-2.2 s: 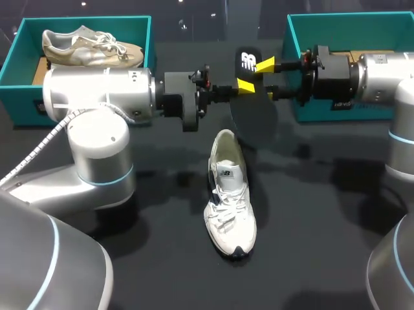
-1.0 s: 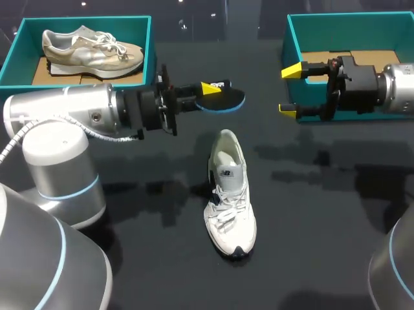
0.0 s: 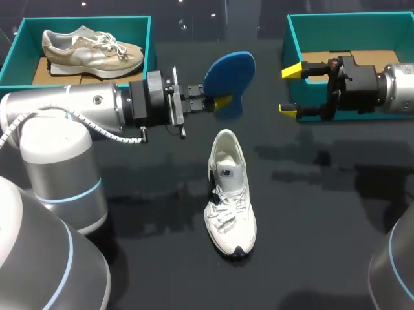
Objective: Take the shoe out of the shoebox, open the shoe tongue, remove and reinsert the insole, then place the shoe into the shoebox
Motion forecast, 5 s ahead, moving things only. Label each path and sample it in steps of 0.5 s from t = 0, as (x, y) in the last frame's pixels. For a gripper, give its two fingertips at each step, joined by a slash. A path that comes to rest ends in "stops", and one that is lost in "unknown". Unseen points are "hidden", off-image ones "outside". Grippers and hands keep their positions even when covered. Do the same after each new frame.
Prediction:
black and blue insole: (229, 84) (228, 78) (227, 81) (228, 89) (232, 100) (234, 106) stops
robot's left gripper: (230, 95)/(231, 97) (231, 90)/(232, 92) (231, 88)/(232, 89) (235, 94)/(235, 94) (235, 99)/(235, 97) stops
robot's right gripper: (281, 77)/(279, 107) (281, 77)/(279, 107) (281, 77)/(279, 107) (281, 77)/(279, 107) (281, 77)/(279, 107) (282, 76)/(282, 103) (275, 64)/(286, 88) (254, 49)/(279, 69) (218, 51)/(257, 64) (196, 58)/(241, 63) (189, 63)/(236, 63)

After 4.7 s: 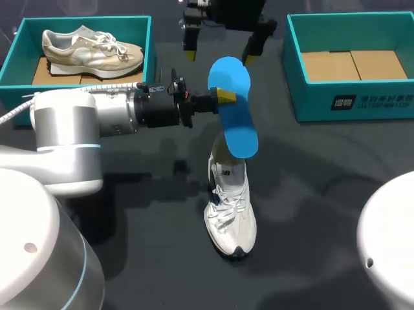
black and blue insole: (234, 107) (234, 107) (234, 107) (234, 107) (234, 107) (234, 107) (234, 107) (232, 103) (223, 81) (219, 64) (221, 67)
robot's left gripper: (235, 100)/(235, 98) (235, 100)/(235, 98) (235, 100)/(235, 98) (235, 100)/(235, 98) (235, 100)/(235, 98) (235, 100)/(235, 98) (235, 100)/(235, 98) (235, 98)/(235, 96) (226, 83)/(226, 82) (222, 75)/(223, 76) (220, 80)/(221, 82)
robot's right gripper: (192, 61)/(238, 64) (187, 63)/(234, 62) (200, 57)/(246, 63) (225, 61)/(268, 74) (244, 72)/(282, 91) (256, 81)/(284, 106) (265, 86)/(283, 116) (270, 86)/(276, 118) stops

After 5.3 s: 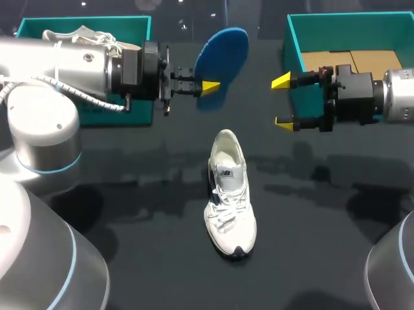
black and blue insole: (221, 68) (224, 81) (224, 88) (226, 93) (234, 95) (239, 95) (241, 94) (242, 94) (242, 94) (250, 94) (255, 93)
robot's left gripper: (218, 83)/(218, 86) (218, 88)/(218, 91) (219, 86)/(218, 88) (224, 88)/(224, 90) (234, 89)/(234, 91) (239, 89)/(239, 91) (242, 88)/(242, 90) (243, 88)/(242, 90) (240, 88)/(240, 90) (228, 87)/(223, 115) (210, 84)/(199, 121)
robot's right gripper: (271, 88)/(275, 120) (271, 88)/(275, 120) (271, 88)/(275, 119) (268, 83)/(269, 116) (259, 88)/(260, 121) (249, 97)/(249, 115) (241, 98)/(241, 111) (237, 99)/(237, 108) (234, 101)/(234, 103) (244, 101)/(244, 103) (248, 99)/(249, 101)

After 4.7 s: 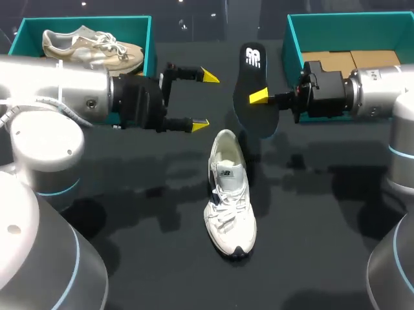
black and blue insole: (255, 94) (255, 93) (254, 87) (252, 83) (246, 81) (242, 83) (237, 87) (233, 93) (229, 99) (226, 101) (226, 102)
robot's left gripper: (217, 84)/(208, 121) (209, 87)/(197, 125) (198, 97)/(187, 137) (193, 98)/(183, 133) (192, 114)/(186, 141) (197, 118)/(193, 145) (196, 124)/(191, 151) (199, 134)/(194, 162) (202, 141)/(196, 167) (207, 143)/(200, 169) (208, 144)/(201, 170)
robot's right gripper: (248, 101)/(248, 103) (248, 101)/(249, 102) (249, 95)/(250, 96) (246, 94)/(247, 95) (241, 96)/(242, 96) (237, 99)/(237, 100) (232, 103)/(232, 103) (228, 109)/(228, 109) (224, 116)/(224, 116) (219, 118)/(219, 118) (219, 119)/(219, 119)

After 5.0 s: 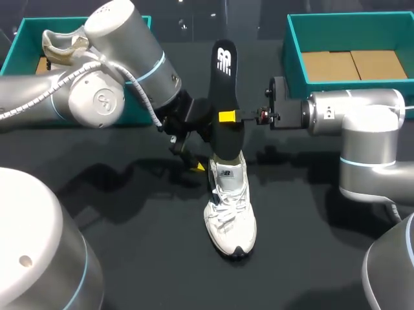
black and blue insole: (226, 102) (226, 101) (227, 103) (228, 106) (229, 110) (231, 116) (231, 125) (232, 134) (233, 144) (232, 147) (230, 145)
robot's right gripper: (219, 119)/(219, 119) (218, 118)/(218, 118) (218, 119)/(218, 119) (221, 123)/(221, 123) (222, 127)/(222, 127) (224, 132)/(224, 132) (224, 140)/(224, 140) (225, 150)/(225, 150) (229, 164)/(229, 164) (224, 169)/(223, 169) (221, 164)/(220, 163)

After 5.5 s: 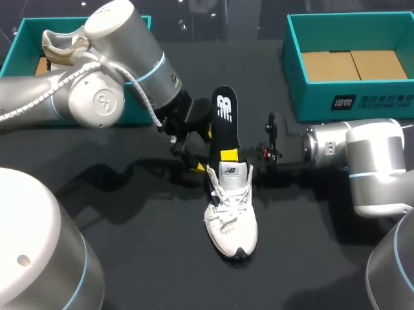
black and blue insole: (227, 143) (229, 151) (231, 159) (231, 166) (229, 165) (230, 171) (231, 180) (230, 180) (231, 188) stops
robot's right gripper: (220, 157)/(220, 156) (218, 144)/(218, 143) (220, 152)/(220, 152) (222, 165)/(222, 165) (219, 148)/(219, 147) (219, 149)/(219, 149) (221, 166)/(221, 166) (220, 150)/(220, 149) (220, 159)/(220, 159) (221, 156)/(221, 155) (222, 150)/(222, 150)

